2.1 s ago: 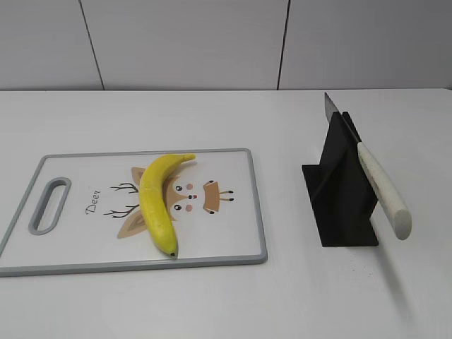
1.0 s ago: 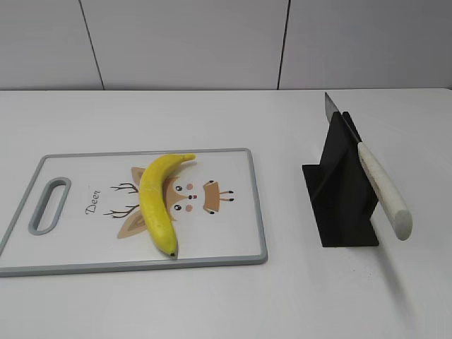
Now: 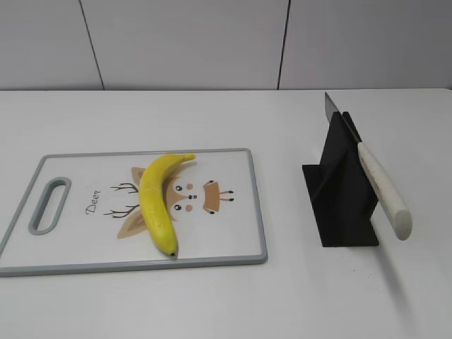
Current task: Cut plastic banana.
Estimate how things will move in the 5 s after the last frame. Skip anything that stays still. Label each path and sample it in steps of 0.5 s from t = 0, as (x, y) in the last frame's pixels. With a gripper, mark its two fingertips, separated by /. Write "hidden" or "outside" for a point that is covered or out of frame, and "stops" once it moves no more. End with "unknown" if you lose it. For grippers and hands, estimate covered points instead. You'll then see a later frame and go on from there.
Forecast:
knife with white handle: (367, 165) (367, 165) (367, 165) (367, 165) (367, 165) (370, 161) (379, 131) (389, 84) (309, 74) (267, 111) (220, 106)
robot's right gripper: outside outside (426, 156)/outside (363, 185)/(410, 173) (354, 220)/(395, 210) (377, 218)/(394, 215) (397, 179)/(415, 175) (423, 124)/(441, 120) (369, 115)/(377, 104) (332, 136)/(335, 125) (287, 130)/(287, 120)

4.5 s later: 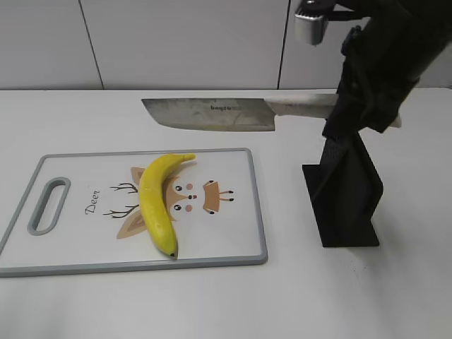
knife with white handle: (266, 113) (219, 105) (172, 97) (168, 96) (165, 94) (161, 93) (162, 94) (162, 94) (166, 99) (170, 114) (176, 137)
robot's left gripper: outside outside (78, 67)/(71, 104) (85, 81)/(79, 113) (83, 85)/(77, 110) (82, 101)/(80, 112) (84, 103)/(81, 112) (85, 98)/(83, 109) (82, 105)/(82, 105) (93, 124)/(93, 124) (104, 148)/(104, 148)
robot's right gripper: (330, 134)/(333, 123) (284, 129)/(284, 119) (245, 119)/(244, 110) (240, 121)/(239, 111) (238, 119)/(237, 110) (233, 118)/(232, 108) (234, 117)/(233, 107) (235, 118)/(234, 108) (239, 117)/(238, 108) (249, 136)/(249, 126) (249, 158)/(249, 148)

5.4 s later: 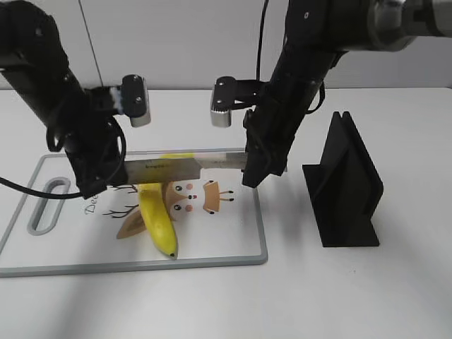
knife with white handle: (182, 167) (185, 178) (186, 176) (184, 144) (193, 128) (211, 119) (242, 70) (313, 1) (364, 35) (371, 97) (397, 103)
robot's left gripper: (121, 179)/(121, 179) (130, 196)/(130, 197) (130, 195)/(130, 196) (123, 161)/(123, 161) (110, 138)/(109, 157) (89, 63)/(101, 106) outside/(33, 48) outside outside stops
robot's right gripper: (253, 182)/(253, 173) (257, 200)/(257, 191) (256, 196)/(256, 186) (255, 161)/(255, 150) (263, 150)/(263, 139) (271, 132)/(271, 123) (292, 91)/(298, 83) (345, 13)/(359, 10) (389, 80)/(406, 78) (387, 135)/(405, 135) (413, 133)/(433, 134)

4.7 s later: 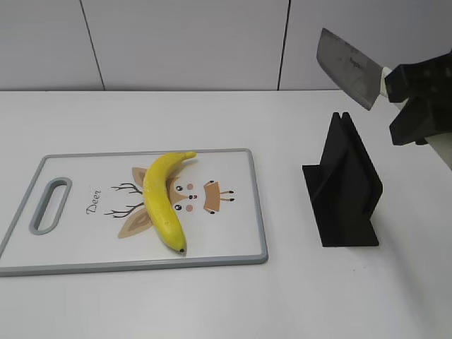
knife with white handle: (388, 97) (402, 108) (398, 127) (393, 149) (383, 165) (375, 171) (371, 176) stops
robot's right gripper: (402, 132)/(421, 132) (420, 147)/(440, 148) (415, 176)/(434, 177) (400, 183)/(418, 183) (387, 199)/(404, 198) (376, 206)/(395, 206) (358, 199)/(409, 200) (434, 174)/outside outside outside outside

